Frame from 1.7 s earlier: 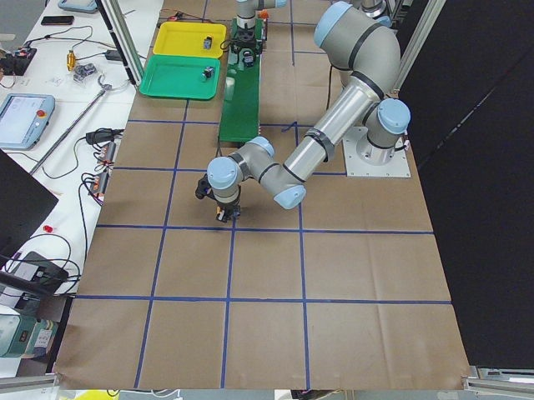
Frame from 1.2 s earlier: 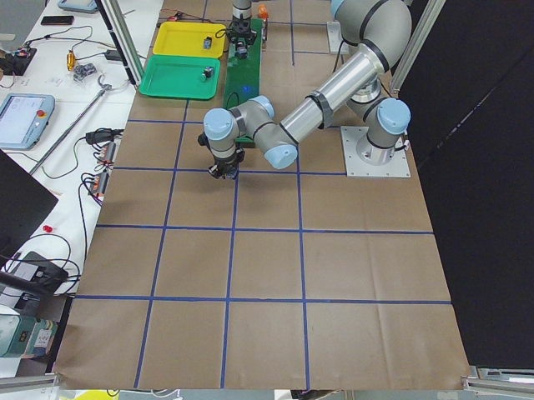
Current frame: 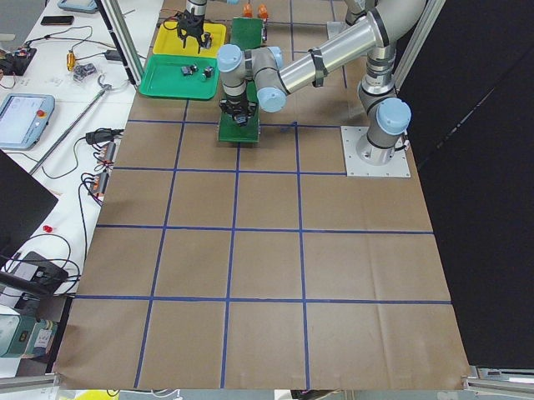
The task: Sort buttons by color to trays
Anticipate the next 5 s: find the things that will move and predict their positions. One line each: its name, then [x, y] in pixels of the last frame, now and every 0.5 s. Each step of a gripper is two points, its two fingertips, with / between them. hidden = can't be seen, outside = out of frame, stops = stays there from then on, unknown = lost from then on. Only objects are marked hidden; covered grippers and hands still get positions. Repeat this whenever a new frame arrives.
yellow-capped push button: [240, 118] [241, 117] [242, 117] [242, 114] [244, 106] [244, 96] [244, 87] [244, 81] [245, 75] [245, 64] [246, 60]
robot's left gripper: [235, 120]/[247, 121] [238, 119]/[250, 120] [238, 120]/[249, 121] [234, 117]/[254, 118] [237, 104]/[259, 102] [245, 81]/[268, 75] [251, 63]/[269, 49] [248, 52]/[255, 35] [250, 52]/[252, 34] [247, 51]/[250, 33] [244, 51]/[247, 33]
robot's right gripper: [200, 54]/[187, 49] [205, 48]/[187, 41] [234, 35]/[216, 33] [257, 31]/[238, 32] [257, 32]/[238, 32] [257, 38]/[238, 38] [258, 51]/[239, 49] [260, 65]/[241, 63] [260, 68]/[241, 66] [257, 66]/[238, 66] [252, 61]/[236, 60]

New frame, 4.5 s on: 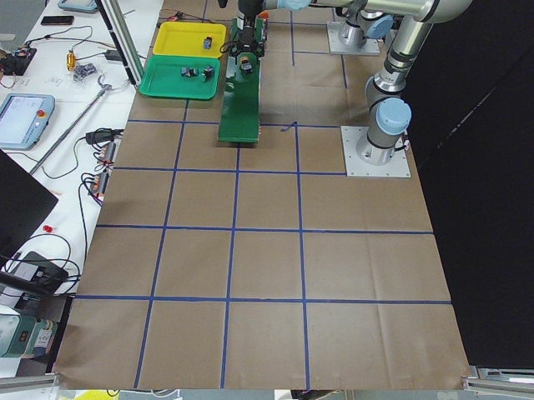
yellow-capped push button: [245, 64] [246, 60] [239, 48] [228, 38] [205, 32] [194, 32] [192, 38] [191, 43] stops
robot's right gripper: [257, 66]/[238, 66] [252, 61]/[236, 60] [245, 55]/[237, 55] [235, 41]/[227, 40] [212, 30]/[204, 28] [197, 35]/[186, 32] [203, 22]/[185, 17] [229, 3]/[213, 0] outside outside outside

